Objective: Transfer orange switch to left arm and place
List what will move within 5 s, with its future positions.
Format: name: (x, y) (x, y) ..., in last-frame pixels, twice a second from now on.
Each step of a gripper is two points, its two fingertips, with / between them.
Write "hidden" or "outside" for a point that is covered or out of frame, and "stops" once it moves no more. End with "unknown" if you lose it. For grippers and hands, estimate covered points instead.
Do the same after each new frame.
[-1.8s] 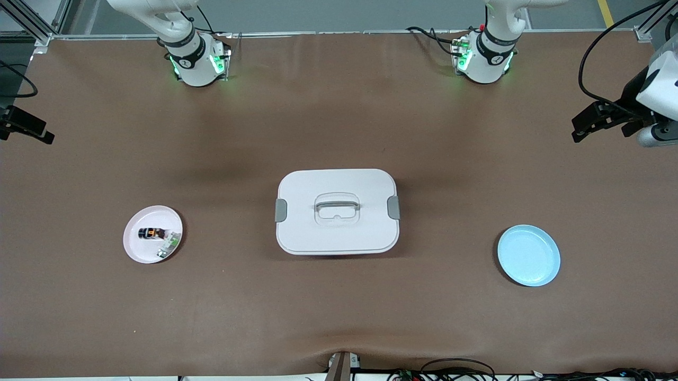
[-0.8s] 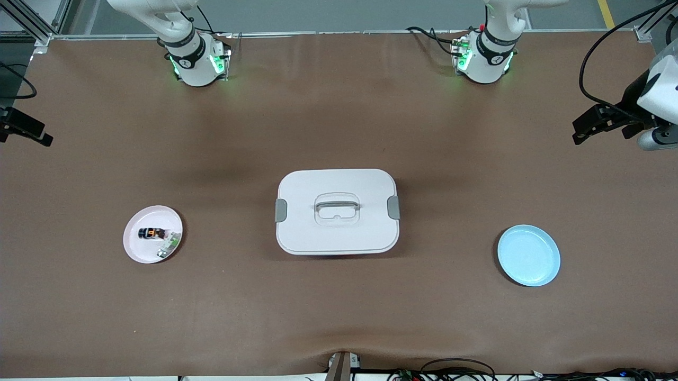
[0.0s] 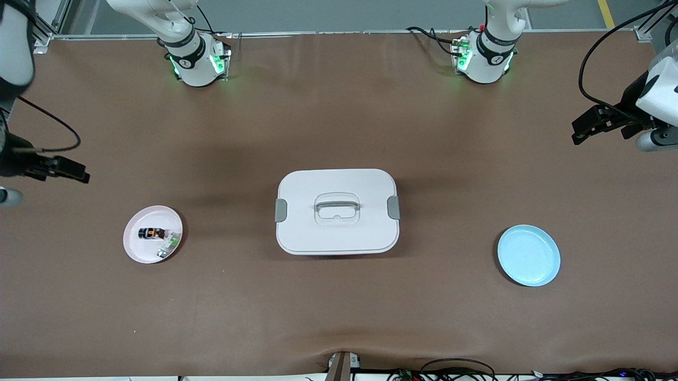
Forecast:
orange and black switch: (151, 233) (151, 233) (151, 233) (151, 233) (151, 233) (151, 233) (151, 233) (151, 233) (151, 233) (151, 228) (148, 219)
robot's right gripper: (48, 178)/(87, 180) (78, 221)/(113, 224) (113, 225)/(142, 228) (126, 226)/(152, 231) (130, 228)/(156, 232) (133, 231)/(159, 235) (135, 233)/(161, 236) (137, 231)/(163, 233) (143, 231)/(162, 233) (143, 230)/(163, 230) (133, 220)/(153, 217)

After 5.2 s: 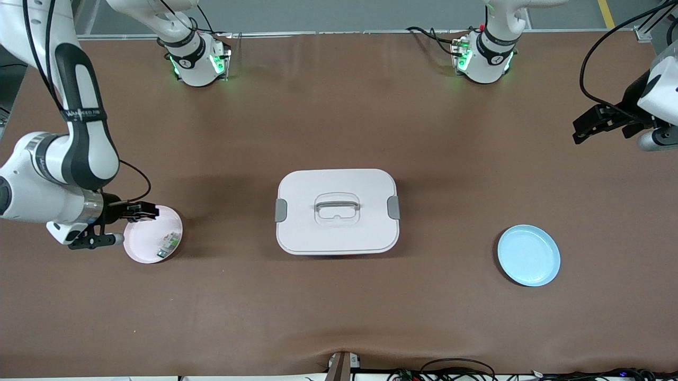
orange and black switch: (145, 213) (194, 210) (242, 204) (282, 202) (313, 203) (337, 205) (350, 200) (353, 188) (355, 181) (358, 177) (359, 175)
robot's left gripper: (577, 140)/(622, 134) (577, 140)/(622, 134) (577, 140)/(622, 134) (578, 140)/(623, 134) (578, 140)/(623, 134) (577, 142)/(621, 136) (575, 142)/(619, 137) (540, 144)/(579, 143) (470, 136)/(507, 141) (417, 146)/(453, 152) (371, 158)/(405, 167)
robot's right gripper: (136, 215)/(157, 212) (187, 203)/(203, 209) (244, 191)/(252, 205) (291, 191)/(292, 211) (331, 188)/(329, 210) (359, 191)/(355, 216) (363, 185)/(360, 212) (364, 171)/(361, 197) (365, 165)/(363, 191) (369, 160)/(367, 187) (369, 160)/(367, 187)

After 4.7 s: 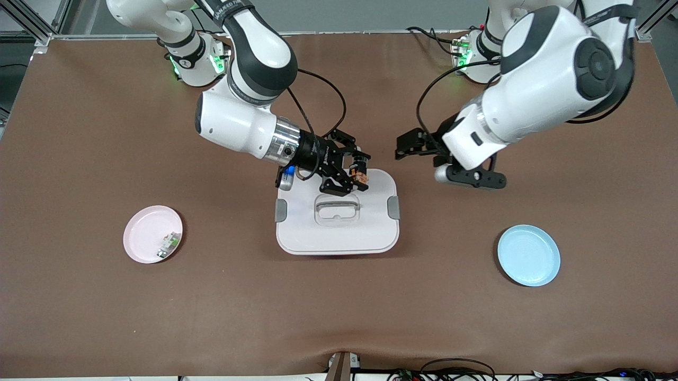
orange and black switch: (359, 175) (359, 175) (359, 175) (359, 175) (359, 175) (359, 175) (359, 175) (358, 175) (360, 177) (385, 194) (430, 215)
robot's left gripper: (398, 155)/(433, 162) (366, 161)/(399, 173) (356, 165)/(386, 176) (351, 167)/(378, 177) (348, 169)/(370, 177) (348, 169)/(363, 175) (348, 169)/(363, 175) (347, 169)/(362, 175) (350, 171)/(365, 177) (372, 187)/(387, 192) (421, 212)/(436, 213)
robot's right gripper: (369, 160)/(367, 187) (369, 160)/(367, 187) (368, 161)/(366, 187) (368, 161)/(366, 187) (368, 161)/(366, 187) (368, 161)/(366, 187) (368, 161)/(366, 188) (366, 157)/(363, 190) (358, 157)/(358, 190) (331, 152)/(340, 182) (289, 143)/(307, 168)

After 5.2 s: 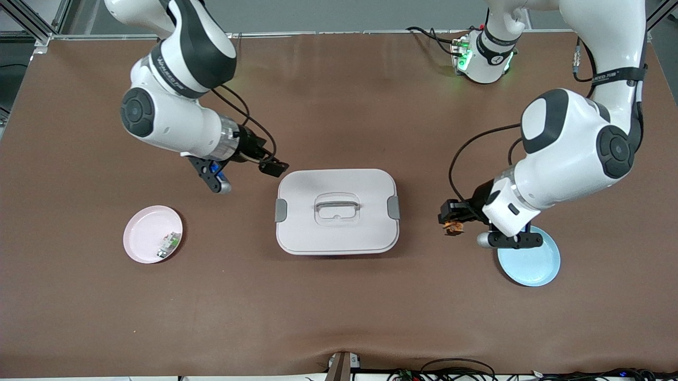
orange and black switch: (452, 223) (483, 236) (508, 249) (530, 260) stops
robot's left gripper: (440, 219)/(455, 219) (472, 231)/(487, 231) (498, 241)/(513, 244) (524, 253)/(538, 259) (532, 254)/(543, 264) (529, 255)/(539, 266) (529, 248)/(554, 271) (544, 230)/(576, 246) (552, 211)/(588, 218) (565, 185)/(605, 184) (585, 163)/(628, 159)
robot's right gripper: (266, 144)/(286, 167) (215, 148)/(241, 165) (159, 159)/(189, 170) (117, 160)/(149, 166) (77, 157)/(111, 161) (50, 164)/(86, 169) (31, 159)/(69, 166) (28, 135)/(65, 140) (29, 130)/(66, 135) (20, 133)/(59, 138) (16, 132)/(57, 137)

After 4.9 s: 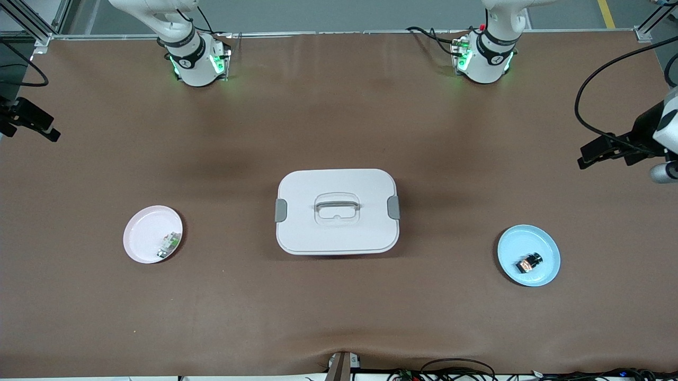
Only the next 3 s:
robot's left gripper: (581, 166)/(623, 162) (565, 143)/(610, 141) (565, 119)/(612, 116) (566, 121)/(612, 118) (568, 119)/(615, 117) (573, 109)/(621, 106) (573, 110)/(621, 107)
robot's right gripper: (16, 134)/(56, 138) (15, 123)/(56, 128) stops

